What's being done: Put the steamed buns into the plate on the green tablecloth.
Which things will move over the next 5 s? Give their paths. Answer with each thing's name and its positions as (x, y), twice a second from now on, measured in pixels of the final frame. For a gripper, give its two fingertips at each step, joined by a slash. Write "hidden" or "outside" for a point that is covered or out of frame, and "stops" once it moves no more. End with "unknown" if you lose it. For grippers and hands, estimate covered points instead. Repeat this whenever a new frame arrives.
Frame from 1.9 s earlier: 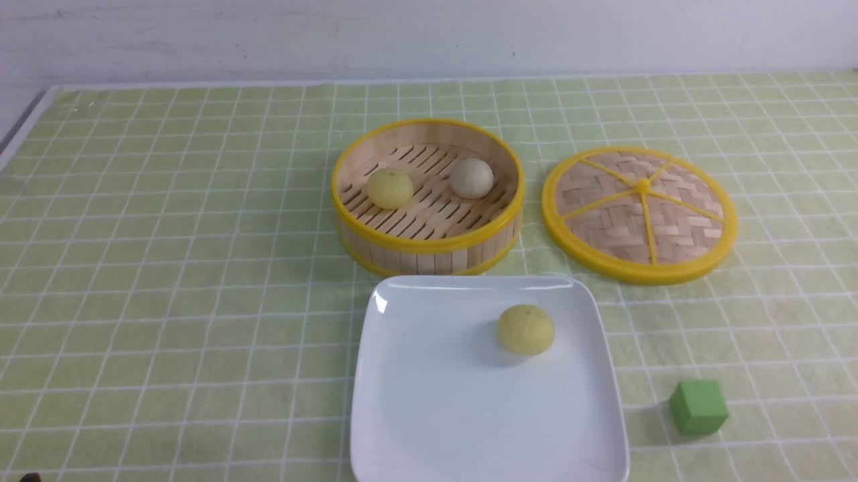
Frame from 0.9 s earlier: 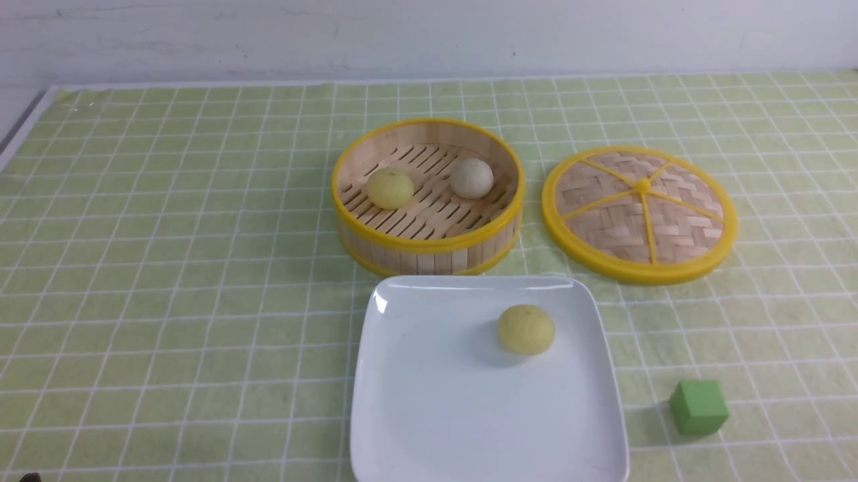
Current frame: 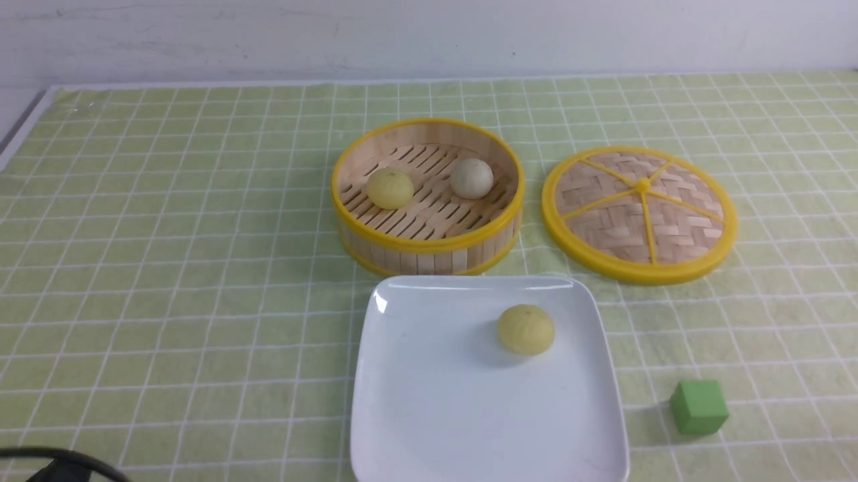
white steamed bun: (471, 178) (471, 178) (471, 178) (471, 178) (471, 178) (471, 180) (539, 115) (561, 277) (547, 409) (558, 412) (558, 412)
robot's left gripper: outside/(72, 469) (48, 423)/(35, 400) outside (142, 419)/(145, 417) (141, 418)/(149, 414) (136, 414)/(147, 409) (132, 415)/(145, 409) (122, 418)/(137, 411) (96, 407)/(113, 401) (115, 396)/(133, 389) (284, 277)/(285, 277)
robot's right gripper: outside outside outside (645, 262)/(668, 260) (523, 152)/(550, 146) (468, 177)/(490, 168) (516, 122)/(518, 121) (596, 332)/(599, 331) (534, 400)/(564, 385) (668, 332)/(694, 317) (821, 451)/(821, 451)

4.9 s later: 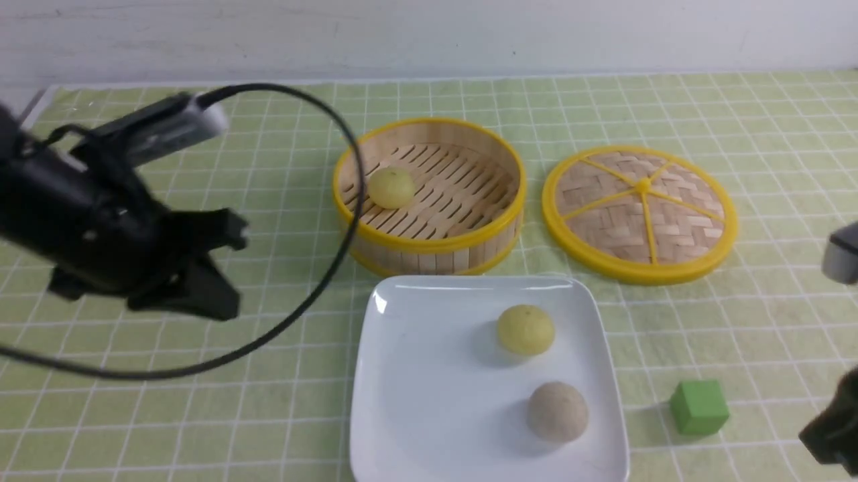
yellow steamed bun: (390, 187) (390, 187) (386, 182) (366, 117) (375, 164) (429, 375) stops
robot's left gripper: (229, 310)/(229, 310) (346, 157)/(379, 156) (368, 188)/(407, 188) (366, 27)/(368, 27) (373, 277)/(377, 278) (413, 362)/(449, 372) (416, 340)/(464, 353) (431, 344)/(445, 348) (430, 340)/(443, 343) (418, 296)/(424, 298) (236, 308)/(236, 308)
robot's right gripper: (815, 441)/(815, 441) (804, 422)/(804, 422) (801, 418)/(803, 417) (800, 416)/(802, 414) (799, 416)/(803, 414) outside outside outside outside outside outside

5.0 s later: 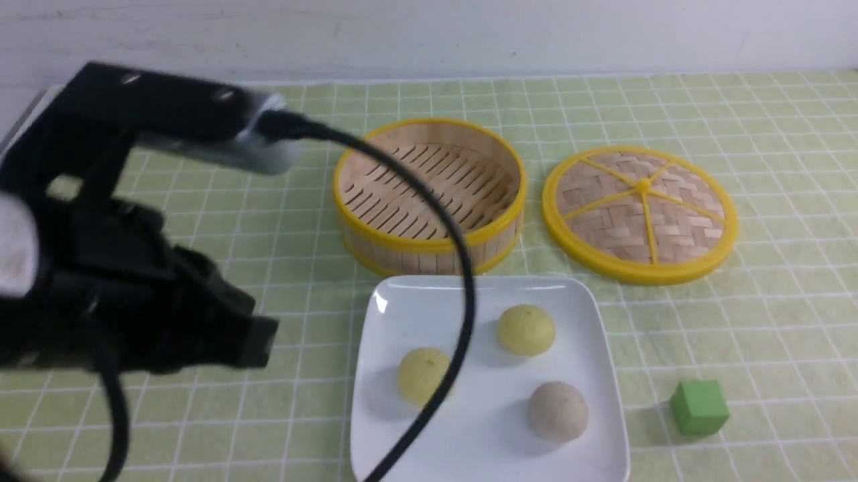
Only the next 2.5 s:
robot's left gripper: (236, 308)/(236, 308) (192, 387)/(193, 387) (121, 407)/(122, 407) (63, 481)/(66, 481) stops

